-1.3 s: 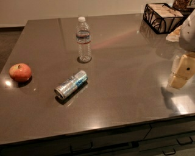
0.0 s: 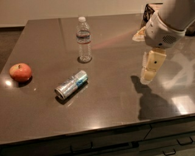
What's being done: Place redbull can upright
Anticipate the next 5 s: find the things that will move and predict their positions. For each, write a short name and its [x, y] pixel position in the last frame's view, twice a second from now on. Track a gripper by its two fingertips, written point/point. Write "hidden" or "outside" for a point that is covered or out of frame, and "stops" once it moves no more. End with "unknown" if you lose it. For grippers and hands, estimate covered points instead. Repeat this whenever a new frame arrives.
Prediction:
silver and blue Red Bull can: [71, 85] [71, 85] [71, 85] [71, 85] [71, 85] [71, 85] [71, 85] [71, 85] [71, 85] [73, 82] [79, 72]
robot gripper: [144, 82]/[134, 39] [132, 83]/[116, 41] [119, 83]/[99, 43] [112, 86]/[88, 49] [105, 89]/[77, 55] [98, 93]/[67, 61] [91, 98]/[61, 69] [83, 104]/[55, 76] [75, 104]/[57, 85] [71, 97]/[60, 83] [75, 86]/[66, 73]

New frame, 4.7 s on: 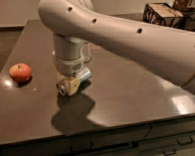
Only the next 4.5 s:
silver and blue Red Bull can: [74, 81] [82, 69] [85, 65] [86, 64] [85, 65] [86, 65] [88, 66] [89, 67] stops
robot gripper: [70, 94]/[62, 82] [76, 82]/[68, 68] [78, 75]/[72, 61] [76, 71]/[73, 58] [74, 68]/[75, 56] [75, 65]/[78, 55] [78, 64]/[82, 55] [81, 64]/[85, 56] [82, 66]/[86, 57] [82, 66]/[86, 58]

